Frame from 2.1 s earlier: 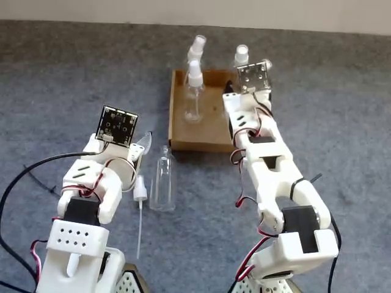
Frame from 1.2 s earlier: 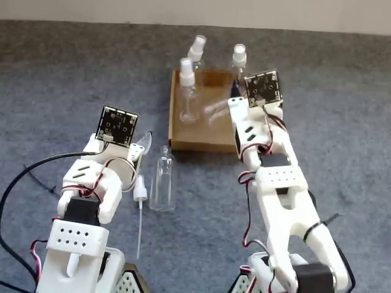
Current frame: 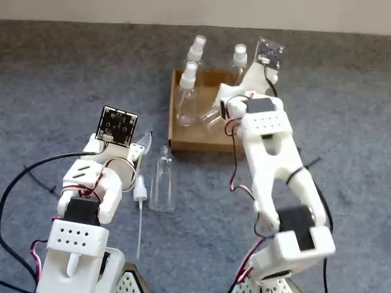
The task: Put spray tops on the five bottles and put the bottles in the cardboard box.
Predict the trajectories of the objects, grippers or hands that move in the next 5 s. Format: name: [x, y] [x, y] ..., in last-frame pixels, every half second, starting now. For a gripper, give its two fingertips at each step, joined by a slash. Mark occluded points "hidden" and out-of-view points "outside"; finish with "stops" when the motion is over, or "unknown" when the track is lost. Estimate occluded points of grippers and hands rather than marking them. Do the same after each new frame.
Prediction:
clear plastic bottle: [227, 108] [227, 108] [227, 108] [227, 108] [231, 111] [240, 118] [250, 110] [261, 74] [270, 76] [271, 80] [259, 94]
white spray top with tube: hidden hidden hidden hidden hidden hidden hidden [286, 47] [293, 34] [283, 34] [263, 59]
cardboard box: [213, 111] [213, 111] [213, 111] [213, 111] [213, 111] [213, 111] [221, 113] stops
clear bottle with white spray top: [188, 95] [188, 95] [188, 95] [188, 95] [188, 95] [188, 95] [196, 99] stops
clear bottle with white spray top: [237, 73] [237, 73] [237, 71] [237, 71] [235, 69] [232, 66] [238, 70] [238, 73] stops
right gripper: [235, 95]/[263, 110] [228, 98]/[251, 117] [227, 95]/[250, 115] [227, 95]/[248, 114] [230, 97]/[249, 114] [238, 101]/[255, 118] [247, 95]/[265, 112] [261, 58]/[279, 75] [261, 63]/[288, 70] [255, 70]/[287, 74] [241, 85]/[277, 86]

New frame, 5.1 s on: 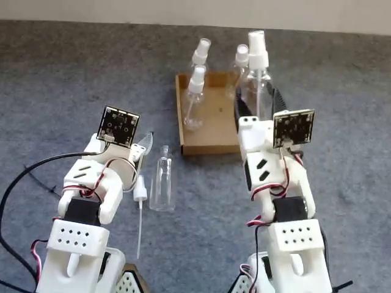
clear plastic bottle: [257, 98] [234, 90] [268, 114] [238, 128] [189, 138] [189, 154] [188, 156] [190, 155] [185, 150] [179, 145] [174, 143]
white spray top with tube: [258, 65] [231, 55] [273, 80] [239, 95] [183, 105] [185, 123] [192, 127] [195, 127] [190, 122] [183, 117] [177, 114]
left gripper: [125, 125]/[152, 132] [145, 133]/[171, 144] [149, 137]/[175, 150] [159, 146]/[185, 168] [173, 157]/[199, 190] [171, 151]/[197, 183] [173, 147]/[202, 175] [175, 146]/[205, 165] [171, 143]/[202, 160] [166, 139]/[197, 156] [160, 137]/[191, 153]
right gripper: [238, 89]/[275, 89] [212, 87]/[254, 79] [245, 103]/[283, 101] [216, 119]/[251, 113] [169, 132]/[200, 120] [166, 148]/[199, 135] [168, 152]/[203, 135] [170, 155]/[207, 132] [170, 149]/[212, 124] [170, 138]/[216, 113] [165, 130]/[210, 106]

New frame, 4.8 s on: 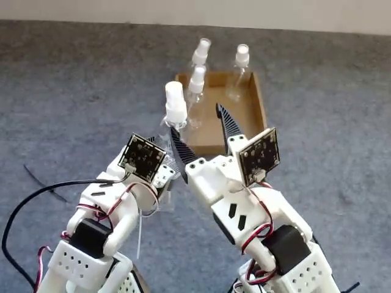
clear plastic bottle: [174, 143] [175, 143] [175, 142] [182, 139] [218, 120] [230, 145] [220, 163] stops
white spray top with tube: [177, 114] [177, 114] [178, 113] [188, 111] [236, 104] [241, 99] [240, 115] [245, 100] [244, 95] [239, 107] [232, 127]
left gripper: [160, 137]/[191, 153] [161, 137]/[192, 153] [161, 137]/[192, 153] [161, 137]/[192, 153] [161, 136]/[191, 150] [158, 138]/[186, 151] [135, 131]/[165, 139] stops
right gripper: [171, 127]/[218, 104] [156, 135]/[199, 109] [155, 130]/[193, 112] [165, 122]/[200, 111] [214, 95]/[250, 98] [230, 88]/[248, 89] [232, 106]/[248, 107] [236, 85]/[254, 88] [235, 78]/[254, 84] [232, 93]/[249, 98] [220, 118]/[242, 118]

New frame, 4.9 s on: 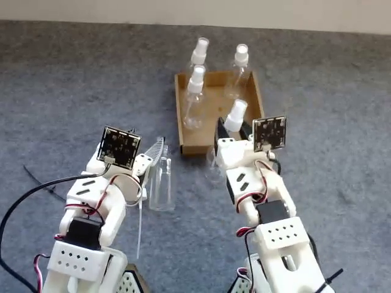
clear plastic bottle: [219, 162] [223, 157] [251, 179] [268, 193] [290, 222] [291, 218] [289, 216] [285, 220] [284, 222] [288, 219] [295, 213]
right gripper: [221, 118]/[239, 120] [217, 118]/[253, 114] [249, 137]/[284, 144] [270, 161]/[300, 176] [287, 183]/[311, 202] [303, 178]/[325, 199] [308, 181]/[327, 203] [300, 189]/[319, 210] [294, 195]/[312, 214] [295, 195]/[313, 212] [298, 191]/[318, 208]

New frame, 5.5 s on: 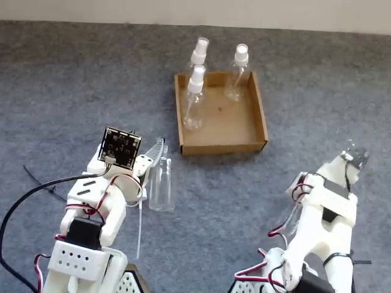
clear plastic bottle: [302, 208] hidden hidden [345, 154] [312, 143] [269, 138] [240, 151] [224, 174] [230, 173] [240, 170] [243, 180]
white spray top with tube: hidden [339, 132] [351, 105] [352, 88] [336, 76] [323, 73] [240, 83] [110, 97] [79, 130] [73, 161] [73, 161]
left gripper: [134, 131]/[164, 139] [134, 131]/[164, 139] [134, 131]/[164, 139] [135, 131]/[164, 138] [135, 130]/[165, 138] [135, 124]/[165, 131] [134, 113]/[166, 120] [134, 101]/[167, 109] [70, 106]/[101, 113] [10, 116]/[38, 122] [31, 133]/[58, 135]
right gripper: [301, 187]/[323, 204] [320, 155]/[349, 168] [334, 135]/[367, 147] [334, 133]/[366, 144] [303, 121]/[335, 131] [258, 118]/[291, 120] [223, 137]/[257, 129] [201, 168]/[233, 148] [209, 169]/[242, 152] [221, 166]/[255, 154] [222, 177]/[256, 164]

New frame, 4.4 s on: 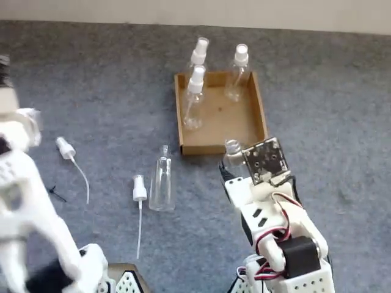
clear plastic bottle: [239, 168] [242, 178] [245, 187] [246, 189] [245, 182] [216, 161] [205, 159] [203, 157] [205, 160] [209, 158] [217, 154]
white spray top with tube: [73, 161] [73, 161] [73, 161] [68, 163] [63, 145] [82, 113] [162, 80] [206, 61] [238, 84] stops
left gripper: [6, 113]/[34, 119] [27, 130]/[54, 132] [48, 146]/[74, 145] [56, 149]/[71, 146] [54, 131]/[68, 129] [70, 85]/[89, 85] [154, 48]/[182, 56] [202, 27]/[232, 37] [243, 53]/[269, 67] [239, 52]/[266, 65] [237, 52]/[263, 64]
right gripper: [221, 164]/[255, 152] [222, 174]/[256, 162] [223, 185]/[256, 171] [223, 187]/[257, 173] [222, 179]/[256, 166] [193, 161]/[221, 138] [183, 155]/[210, 138] [181, 156]/[211, 134] [183, 160]/[214, 137] [188, 157]/[219, 136] [196, 151]/[229, 134]

